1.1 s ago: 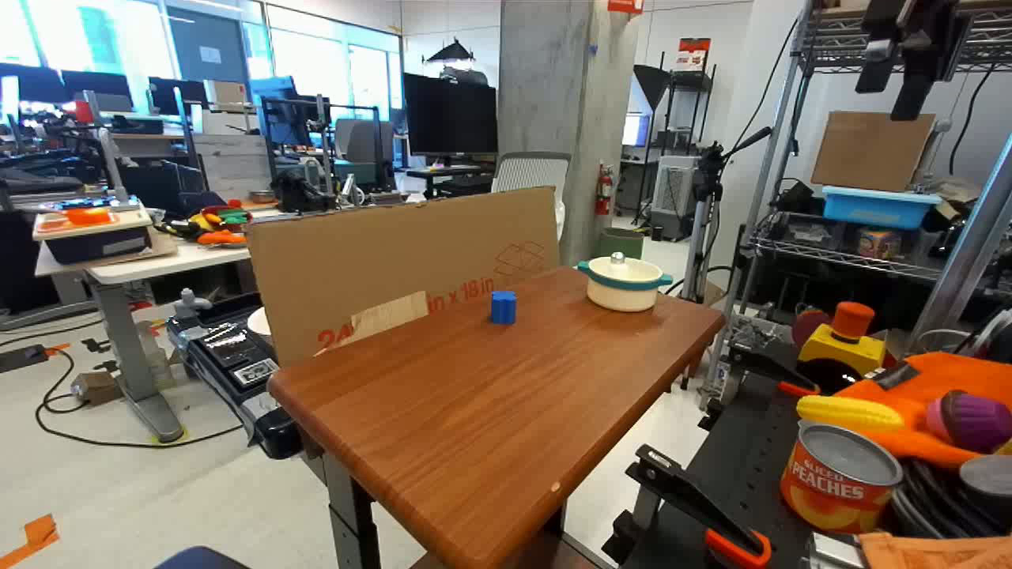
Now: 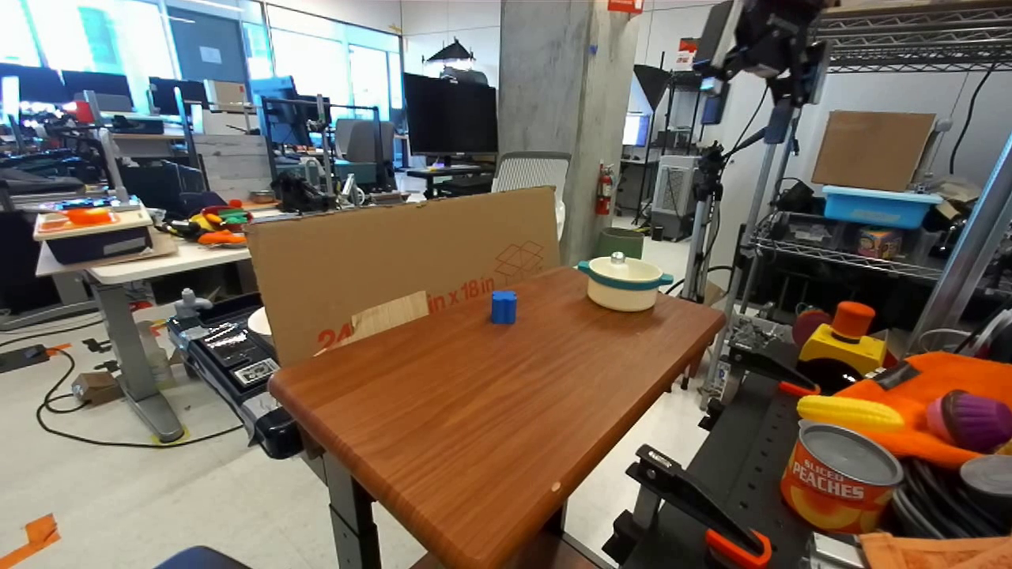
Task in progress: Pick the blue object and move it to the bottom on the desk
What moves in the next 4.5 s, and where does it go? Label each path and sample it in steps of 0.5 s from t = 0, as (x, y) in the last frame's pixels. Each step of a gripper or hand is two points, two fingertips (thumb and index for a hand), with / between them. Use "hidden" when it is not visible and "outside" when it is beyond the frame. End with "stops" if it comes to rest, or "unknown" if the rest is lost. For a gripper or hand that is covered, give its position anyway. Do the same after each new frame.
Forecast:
blue block: (503, 307) (503, 307) (503, 307) (503, 307) (503, 307) (506, 296) (513, 273) (533, 297) (571, 364) (578, 368)
human hand: outside (996, 278)/(980, 284) (990, 289)/(971, 302) outside outside outside outside outside outside outside
gripper: (771, 144)/(713, 128) (644, 188)/(581, 186) (568, 244)/(508, 247) (540, 267)/(482, 275) (542, 295)/(488, 307) (524, 307)/(496, 315) (527, 277)/(503, 284) (547, 294)/(523, 304) (585, 364)/(562, 378) (620, 364)/(577, 393)

